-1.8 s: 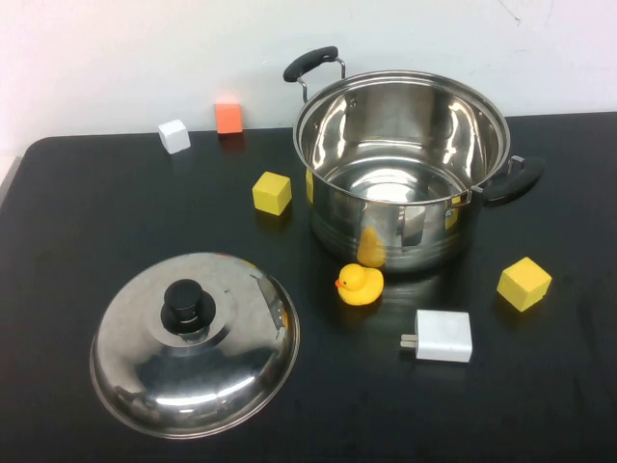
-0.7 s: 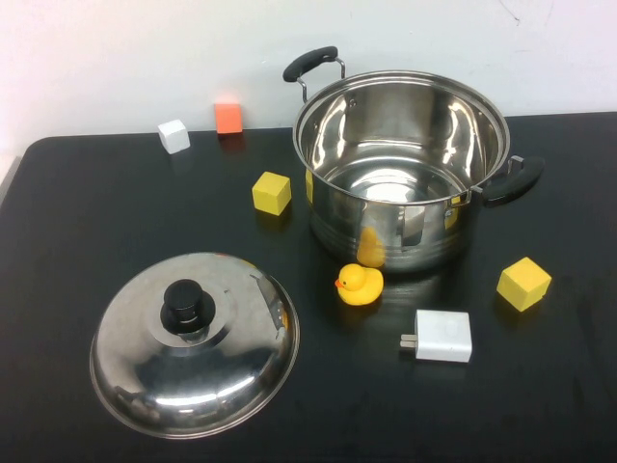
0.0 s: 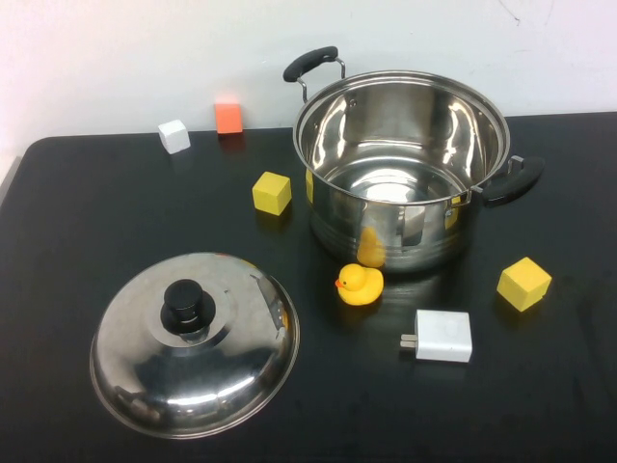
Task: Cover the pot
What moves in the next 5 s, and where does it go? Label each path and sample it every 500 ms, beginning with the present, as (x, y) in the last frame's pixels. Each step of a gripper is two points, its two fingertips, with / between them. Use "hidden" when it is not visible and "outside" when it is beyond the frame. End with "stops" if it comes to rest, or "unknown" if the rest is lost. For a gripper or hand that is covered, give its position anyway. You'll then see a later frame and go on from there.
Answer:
steel pot lid with black knob: (195, 344) (195, 344) (195, 344) (195, 344) (195, 344) (191, 340) (171, 249) (147, 138) (185, 74) (316, 82) (420, 93)
robot's left gripper: outside outside outside (123, 211)/(173, 234) (160, 267)/(210, 293) (178, 281)/(204, 291) (122, 212)/(153, 218) (105, 83)/(138, 87) outside outside (452, 28)/(485, 35)

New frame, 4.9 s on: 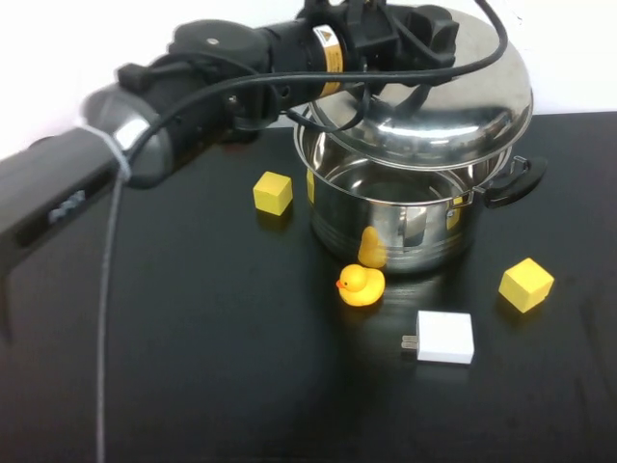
steel pot lid with black knob: (421, 88) (414, 116) (404, 111) (411, 120) (403, 117) (404, 125) (403, 130) stops
robot's left gripper: (451, 19)/(484, 27) (446, 55)/(477, 63) (430, 55)/(461, 60) (425, 72)/(456, 76) (425, 56)/(456, 60) (428, 77)/(458, 83) (429, 83)/(459, 89) (414, 10)/(457, 23) outside outside outside

